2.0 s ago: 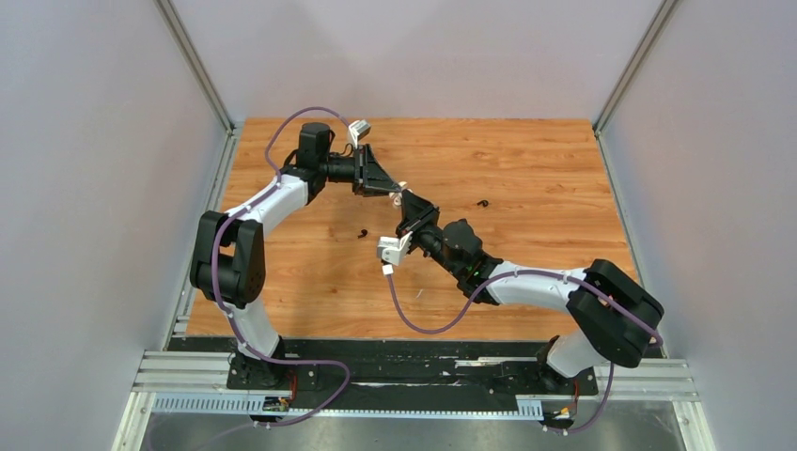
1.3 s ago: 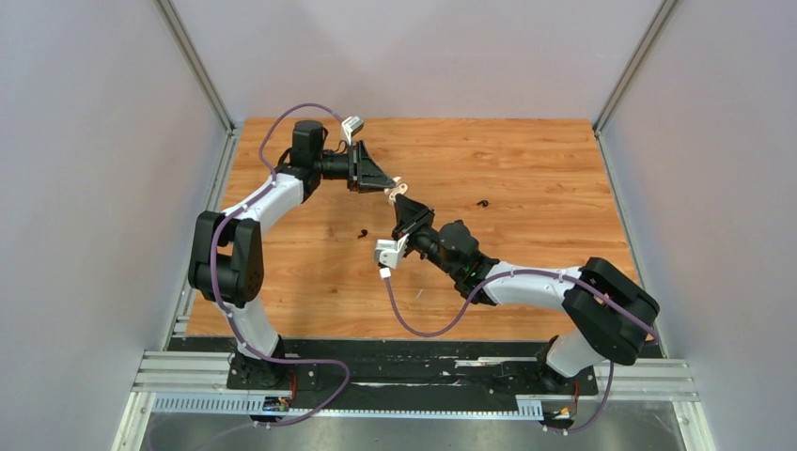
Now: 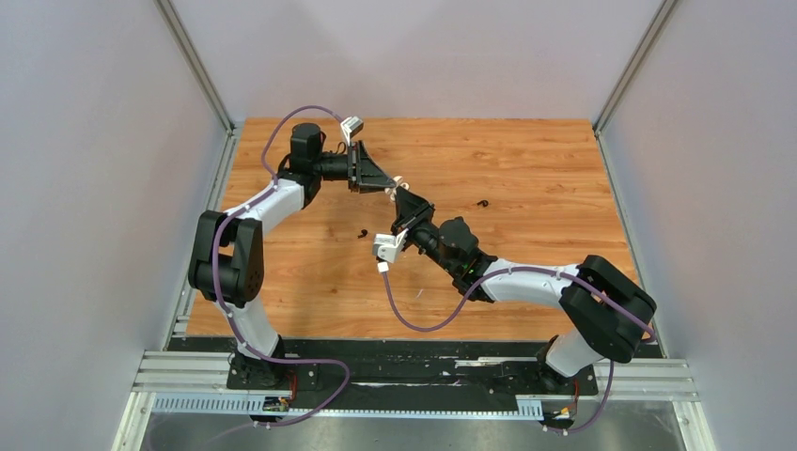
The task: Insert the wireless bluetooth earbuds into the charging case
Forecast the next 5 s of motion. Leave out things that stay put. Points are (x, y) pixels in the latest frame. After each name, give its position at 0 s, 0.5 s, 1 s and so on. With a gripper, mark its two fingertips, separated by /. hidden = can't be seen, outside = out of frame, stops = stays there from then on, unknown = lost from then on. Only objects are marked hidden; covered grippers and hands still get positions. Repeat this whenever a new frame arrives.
white charging case: (397, 188) (398, 187) (397, 188) (397, 189) (393, 197) (380, 219) (370, 232) (366, 238) stops
white earbud: (400, 187) (401, 187) hidden hidden (398, 198) (385, 220) (375, 234) (371, 239) stops
white earbud: hidden hidden hidden hidden hidden (467, 253) (467, 253) (467, 253) hidden (451, 263) (451, 263)
robot's left gripper: (395, 186)/(396, 184) (396, 185)/(397, 182) (395, 185)/(396, 183) (395, 185)/(396, 183) (392, 188)/(393, 187) (379, 215)/(381, 214) (369, 228)/(371, 228) (367, 229)/(370, 230) stops
robot's right gripper: (396, 194)/(397, 191) (398, 195)/(398, 191) (396, 199)/(396, 190) (399, 217)/(402, 183) (433, 246)/(448, 210) (465, 253)/(471, 245) (476, 246)/(481, 240) (459, 256)/(462, 250) (456, 258)/(459, 253) (462, 248)/(466, 241) (455, 258)/(458, 251)

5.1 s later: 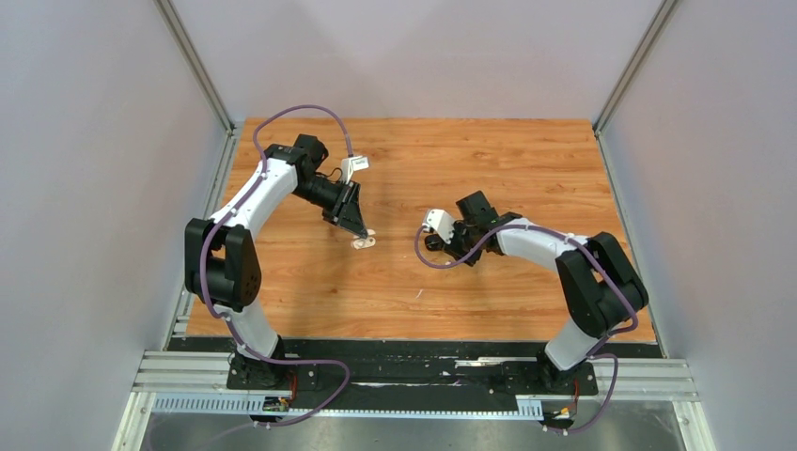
white charging case: (364, 242) (364, 242) (365, 243) (365, 244) (365, 244) (365, 245) (365, 245) (365, 245) (372, 237) (382, 226) (393, 216)
white earbud: (369, 243) (369, 244) (370, 244) (370, 245) (370, 245) (370, 246) (370, 247) (370, 247) (377, 238) (387, 228) hidden
robot's left gripper: (365, 235)/(367, 235) (365, 235)/(368, 235) (365, 237)/(368, 238) (365, 237)/(368, 238) (365, 238)/(368, 239) (365, 239)/(368, 239) (366, 239)/(368, 240) (366, 239)/(369, 240) (366, 239)/(369, 240) (376, 228)/(379, 227) (405, 201)/(407, 199)
robot's right gripper: (456, 260)/(459, 252) (452, 271)/(454, 263) (459, 276)/(460, 266) (448, 263)/(446, 253) (446, 265)/(443, 256) (441, 271)/(437, 262) (442, 270)/(439, 260) (442, 270)/(440, 259) (443, 265)/(442, 263) (449, 210)/(450, 207) (435, 199)/(436, 196)

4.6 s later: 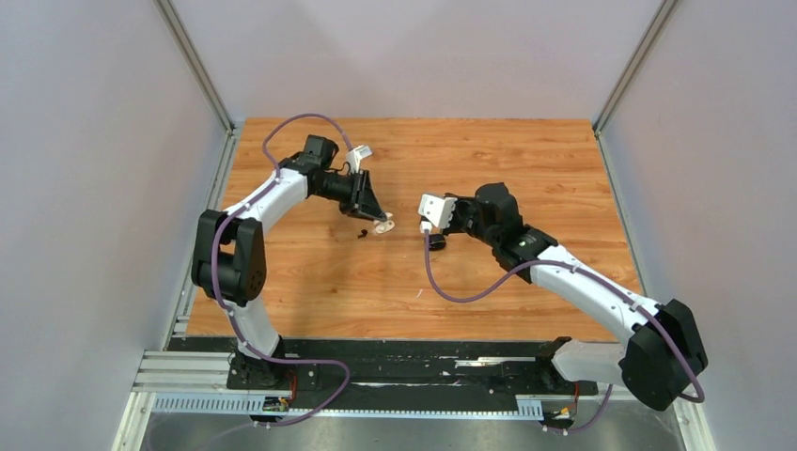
white charging case: (384, 224) (396, 214) (403, 208) (402, 206) (401, 205) (401, 202) (406, 200) (409, 199) (409, 197) (401, 188) (393, 179)
white earbud: (389, 225) hidden hidden hidden hidden hidden hidden hidden hidden hidden (397, 178)
robot's left gripper: (383, 220)/(386, 219) (406, 202)/(408, 200) (408, 206)/(410, 204) (408, 207)/(410, 205) (408, 207)/(410, 205) (408, 205)/(410, 202) (409, 200)/(410, 197) (406, 195)/(407, 192) (405, 196)/(406, 192) (399, 195)/(400, 192) (389, 176)/(390, 173)
robot's right gripper: (444, 201)/(445, 199) (433, 199)/(434, 197) (425, 199)/(426, 197) (426, 204)/(427, 201) (425, 200)/(426, 197) (424, 202)/(426, 199) (422, 200)/(423, 198) (418, 198)/(419, 195) (416, 181)/(417, 178) (418, 168)/(419, 166) (408, 170)/(409, 168)

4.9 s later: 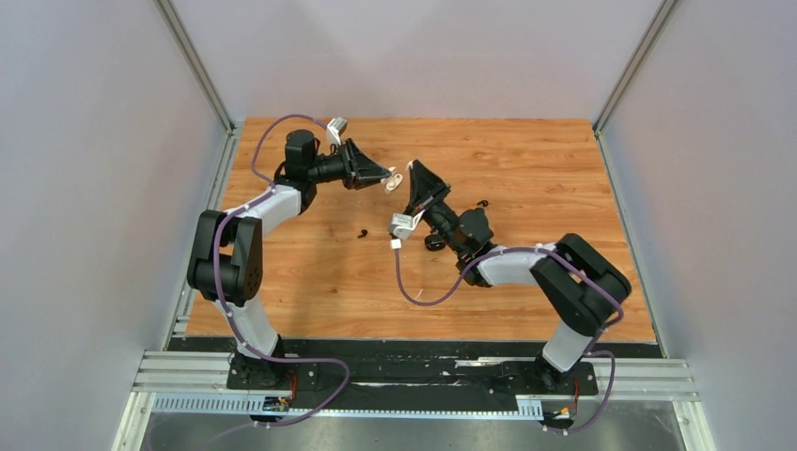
robot's right gripper: (412, 165)/(413, 163) (401, 168)/(402, 167) (401, 170)/(402, 168) (403, 169)/(404, 168) (402, 171)/(402, 170) (401, 172)/(401, 169) (401, 174)/(401, 172) (401, 179)/(400, 175) (403, 179)/(402, 174) (401, 182)/(400, 176) (408, 178)/(406, 171)

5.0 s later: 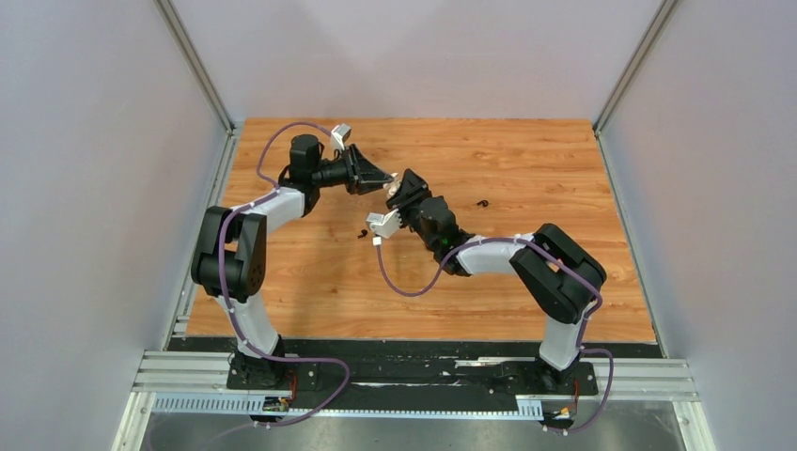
white charging case: (394, 187) (395, 197) (396, 210) (368, 211) (346, 209) (338, 211) (338, 218) (334, 217) stops
white earbud: hidden hidden (400, 210) (372, 211) (351, 209) (343, 211) (343, 218) (339, 217) stops
white earbud: hidden hidden (408, 245) (408, 245) (408, 245) hidden hidden hidden (385, 242) stops
robot's left gripper: (392, 182)/(393, 179) (391, 185)/(393, 182) (393, 204)/(396, 201) (365, 204)/(369, 202) (342, 203)/(346, 202) (336, 205)/(340, 204) (337, 211)/(341, 210) (335, 210)/(339, 208) (327, 208)/(332, 206) (328, 212)/(332, 210) (328, 214)/(332, 212)
robot's right gripper: (408, 179)/(406, 171) (415, 188)/(416, 177) (431, 226)/(437, 213) (433, 240)/(435, 232) (419, 240)/(419, 229) (409, 246)/(407, 235) (395, 247)/(396, 238) (386, 242)/(391, 239) stops

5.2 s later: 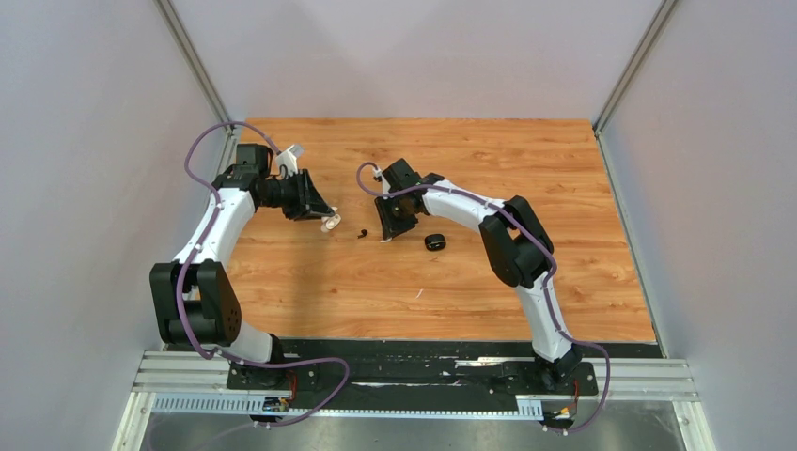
white charging case: (330, 222) (331, 223) (369, 219) (396, 214) (401, 213) stops
white earbud: (335, 221) (336, 222) (374, 219) (400, 214) (404, 213) stops
white earbud: (386, 240) (395, 234) hidden (408, 203) (407, 202) (407, 201) (407, 199) (407, 201) (409, 200) (410, 201) (402, 214)
robot's left gripper: (328, 214)/(332, 212) (328, 214)/(333, 212) (366, 214)/(370, 213) (396, 207)/(398, 205) (400, 208)/(402, 206) stops
robot's right gripper: (387, 237)/(394, 235) (393, 232)/(394, 231) (415, 178)/(416, 175) (411, 208)/(411, 206) (406, 202)/(406, 200) (409, 209)/(409, 207) (411, 205)/(411, 204) (410, 209)/(409, 206) (411, 208)/(410, 205) (412, 211)/(409, 206) (418, 214)/(411, 197)

